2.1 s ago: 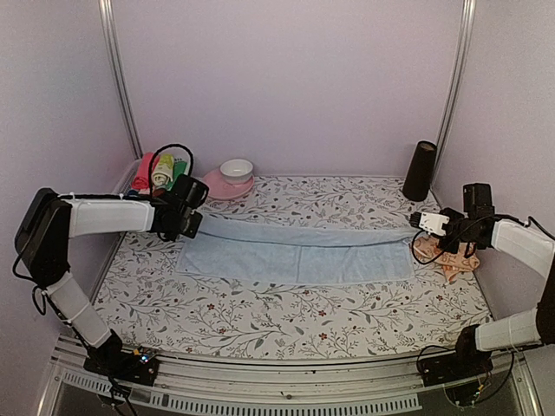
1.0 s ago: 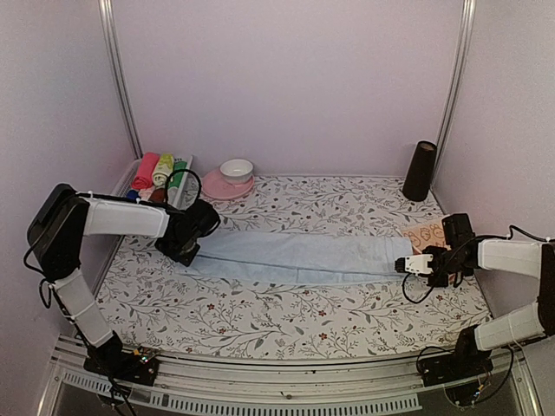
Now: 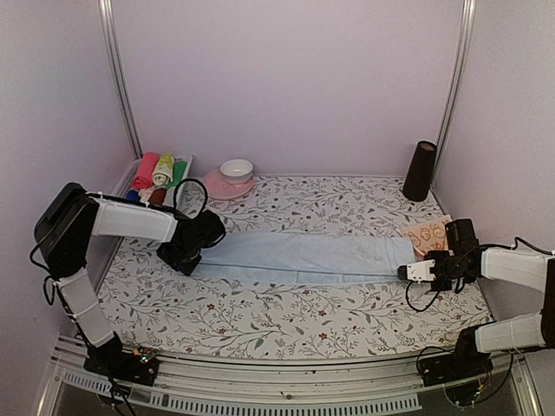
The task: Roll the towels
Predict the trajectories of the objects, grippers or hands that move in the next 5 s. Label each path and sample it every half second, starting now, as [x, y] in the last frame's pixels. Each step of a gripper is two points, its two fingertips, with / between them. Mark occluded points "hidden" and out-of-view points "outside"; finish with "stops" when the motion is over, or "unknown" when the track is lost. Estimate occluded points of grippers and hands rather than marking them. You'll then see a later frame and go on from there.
robot's left gripper: [173, 260]/[173, 261] [162, 252]/[184, 270] [162, 220]/[190, 237] [172, 224]/[194, 239] [169, 217]/[191, 233] [167, 219]/[189, 235] [166, 219]/[189, 235] [171, 217]/[195, 233] [177, 198]/[205, 213] [184, 204]/[211, 222] [183, 212]/[210, 230]
robot's right gripper: [420, 276]/[420, 274] [422, 280]/[421, 261] [415, 228]/[419, 208] [420, 242]/[427, 232] [451, 233]/[460, 224] [431, 203]/[443, 190] [412, 230]/[424, 218] [413, 247]/[426, 238] [411, 255]/[420, 252] [405, 262]/[413, 261] [410, 253]/[410, 253]

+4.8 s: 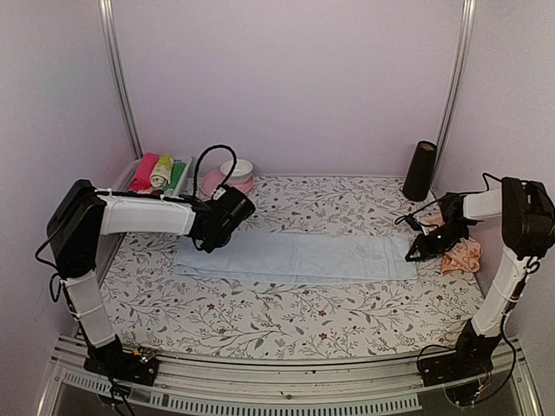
light blue towel: [295, 258] [302, 254] [310, 250] stops
robot's left gripper: [183, 209]/[211, 227] [190, 219]/[216, 239] [206, 244]/[224, 264] [218, 262]/[230, 279] [215, 270]/[226, 285] [213, 275]/[222, 287] [214, 278]/[218, 283] [214, 277]/[214, 277] [213, 272]/[213, 272] [212, 266]/[212, 266] [210, 262]/[210, 263]
robot's right gripper: [408, 259]/[408, 259] [416, 225]/[421, 223] [407, 194]/[421, 186] [371, 232]/[379, 218] [334, 257]/[333, 239] [327, 261]/[326, 249] [324, 265]/[323, 254] [325, 267]/[324, 256] [324, 262]/[324, 254] [324, 265]/[324, 254] [324, 261]/[324, 255]

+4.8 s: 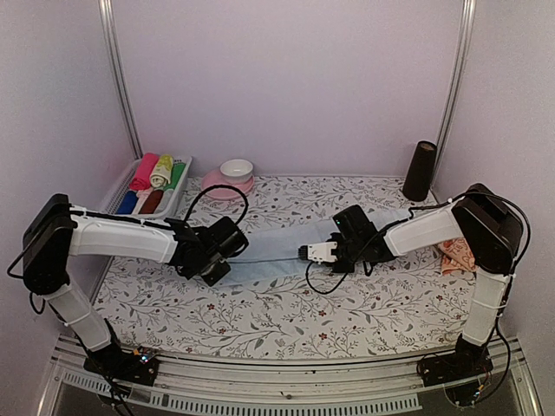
robot's left gripper: [211, 263]/[211, 263] [210, 262]/[210, 262] [210, 262]/[210, 262] [210, 262]/[210, 262] [209, 262]/[209, 262] [211, 269]/[211, 269] [212, 278]/[212, 278] [208, 280]/[215, 290] [203, 239]/[228, 264] [196, 242]/[210, 251] [196, 249]/[209, 258]
robot's right gripper: [324, 261]/[324, 254] [324, 262]/[324, 253] [323, 262]/[324, 253] [322, 258]/[323, 252] [323, 255]/[323, 254] [325, 260]/[325, 259] [327, 266]/[327, 266] [327, 275]/[326, 261] [354, 233]/[358, 213] [402, 219]/[413, 214] [404, 222]/[416, 219]

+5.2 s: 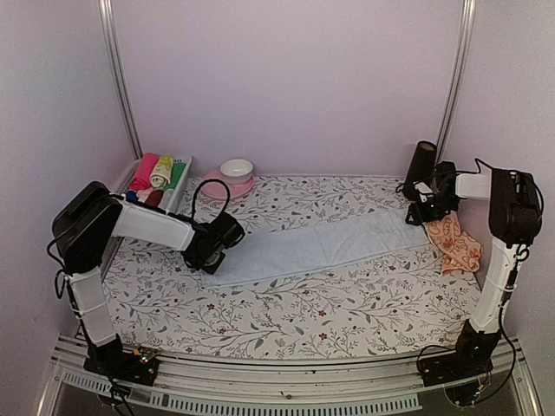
light blue towel: [314, 248] [314, 248] [314, 248] [318, 246] [350, 232] [334, 236] [314, 242] [311, 242] [311, 246] stops
robot's left gripper: [193, 251]/[205, 259] [184, 250]/[203, 263] [189, 240]/[210, 254] [192, 240]/[214, 255] [189, 251]/[210, 266] [188, 242]/[220, 257] [192, 242]/[224, 256] [194, 241]/[226, 254] [196, 242]/[228, 256] [196, 243]/[228, 257] [211, 241]/[243, 253]
robot's right gripper: [407, 221]/[420, 217] [408, 220]/[421, 217] [411, 228]/[417, 227] [417, 224]/[417, 224] [440, 180]/[440, 180] [367, 183]/[368, 183] [329, 201]/[329, 201] [316, 209]/[317, 208] [302, 227]/[302, 227] [289, 245]/[291, 241] [294, 248]/[298, 238]

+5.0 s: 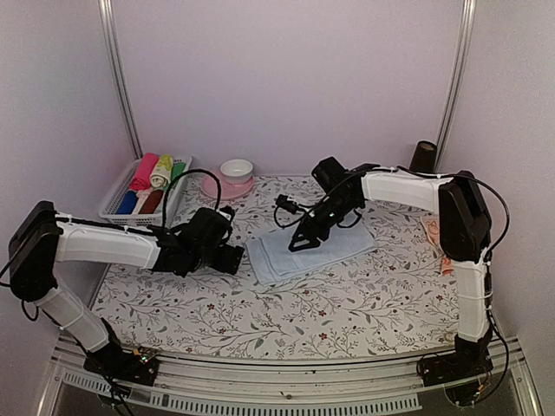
robot's left gripper: [208, 243]/[239, 255] [254, 247]/[279, 244] [262, 256]/[282, 248] [266, 259]/[283, 250] [260, 260]/[277, 249] [263, 259]/[278, 248] [257, 259]/[274, 247] [250, 256]/[268, 245] [220, 240]/[237, 230] [253, 248]/[278, 235] [257, 250]/[282, 237]
robot's right gripper: [292, 248]/[296, 240] [332, 219]/[340, 211] [335, 219]/[344, 211] [335, 216]/[344, 208] [335, 217]/[344, 208] [335, 217]/[345, 209] [336, 217]/[345, 209] [337, 216]/[347, 207] [338, 215]/[349, 206] [339, 216]/[353, 204] [342, 212]/[358, 198]

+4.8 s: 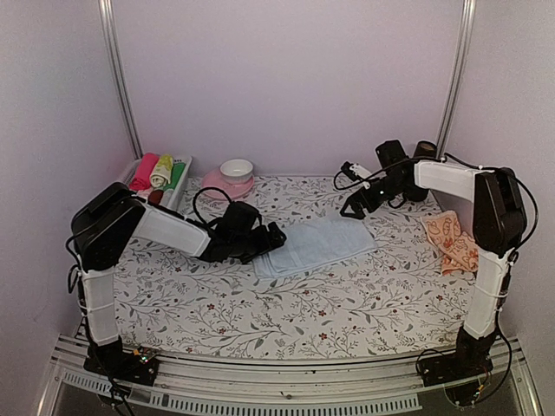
light blue towel: [311, 247] [288, 238] [284, 237] [284, 237] [284, 237] [284, 237] [284, 237] [284, 237] [281, 237] stops
robot's left gripper: [260, 251]/[285, 238] [234, 232]/[259, 220] [230, 225]/[255, 216] [234, 231]/[253, 225] [238, 231]/[250, 227] [241, 232]/[245, 231] [244, 229]/[245, 229] [240, 229]/[240, 229] [237, 221]/[237, 221] [236, 214]/[236, 214] [246, 200]/[247, 200]

